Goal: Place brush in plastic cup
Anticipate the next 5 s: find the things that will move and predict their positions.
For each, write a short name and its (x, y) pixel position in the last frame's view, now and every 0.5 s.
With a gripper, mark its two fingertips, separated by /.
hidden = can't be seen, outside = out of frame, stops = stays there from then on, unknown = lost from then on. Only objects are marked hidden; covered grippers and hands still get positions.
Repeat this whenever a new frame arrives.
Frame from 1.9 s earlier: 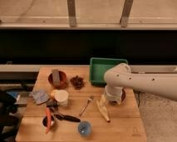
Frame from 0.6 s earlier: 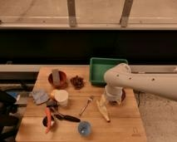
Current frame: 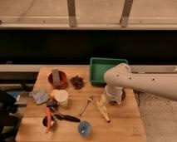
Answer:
black dish brush: (62, 113) (62, 113) (62, 113) (62, 113) (62, 113) (62, 113) (62, 113) (62, 113) (64, 112) (66, 109) (65, 103)
white cylindrical container: (62, 98) (62, 98) (62, 98) (62, 98) (62, 98) (62, 98) (63, 98) hidden hidden (71, 101) (70, 100)
robot's right gripper: (103, 105)/(120, 102) (101, 106)/(118, 101) (84, 106)/(98, 96) (72, 107)/(85, 94) (69, 110)/(81, 97) (61, 117)/(73, 103) (61, 123)/(72, 108) (64, 124)/(76, 110) (69, 119)/(74, 114) (72, 116)/(73, 115) (71, 108)/(72, 107)

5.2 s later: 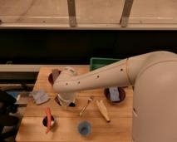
black dish brush: (65, 99) (67, 91) (74, 81) (84, 80) (94, 89) (97, 93) (98, 96) (96, 99) (91, 102) (89, 103) (89, 103)
white cylindrical container: (69, 100) (71, 97) (75, 94) (82, 91) (83, 90) (83, 89) (84, 88) stops
bunch of dark grapes: hidden (77, 82) hidden (79, 78) stops
robot's right gripper: (69, 105)/(70, 104) (71, 95)/(72, 94) (74, 86)/(75, 85) (81, 84)/(82, 83) (96, 92)/(97, 91) (100, 96)/(101, 96) (101, 99)/(102, 98) (101, 103)/(101, 102) (97, 106)/(97, 105) (95, 107)/(96, 106) (95, 107)/(95, 106)

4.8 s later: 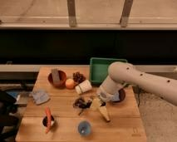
black dish brush: (89, 104) (89, 103) (92, 104) (97, 109) (103, 113) (106, 114) (105, 114) (104, 114) (100, 114) (99, 115) (100, 117)
robot's right gripper: (95, 107)/(95, 106) (94, 106)/(95, 105) (97, 107)/(98, 106) (103, 114)/(103, 113) (109, 118)/(110, 117) (112, 119)/(113, 118) (112, 119)/(112, 118) (110, 118)/(111, 118) (107, 118)/(108, 117) (107, 119)/(107, 117) (108, 121)/(108, 120)

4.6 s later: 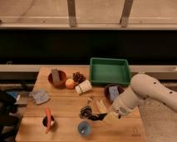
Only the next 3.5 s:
black dish brush: (98, 115) (100, 117) (101, 120) (101, 122) (101, 125) (100, 126) (99, 126) (98, 126)
robot's right gripper: (107, 119)/(107, 118) (109, 122)/(109, 121) (110, 124)/(110, 123) (109, 126)/(109, 125) (110, 130)/(110, 128) (109, 132)/(110, 131) (109, 132)/(109, 131) (109, 131)/(109, 127)

